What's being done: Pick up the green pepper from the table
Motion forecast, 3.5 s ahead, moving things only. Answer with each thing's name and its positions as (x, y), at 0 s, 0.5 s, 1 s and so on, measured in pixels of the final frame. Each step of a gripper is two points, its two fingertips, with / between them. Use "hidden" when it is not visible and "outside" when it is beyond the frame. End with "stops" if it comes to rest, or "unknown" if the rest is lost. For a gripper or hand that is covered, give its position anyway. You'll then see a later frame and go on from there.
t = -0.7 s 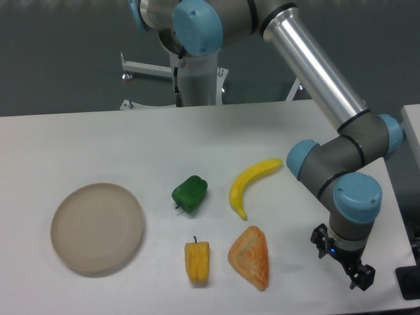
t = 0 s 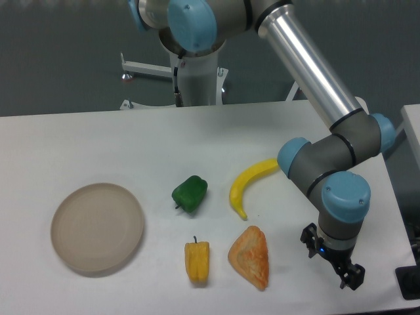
gripper: (342, 284)/(313, 256) (330, 263)/(299, 238) (298, 213)/(266, 193) (251, 189)/(219, 172) (220, 193)/(191, 175) (208, 192)/(181, 174) (203, 196)/(178, 179) (197, 194)/(188, 187)

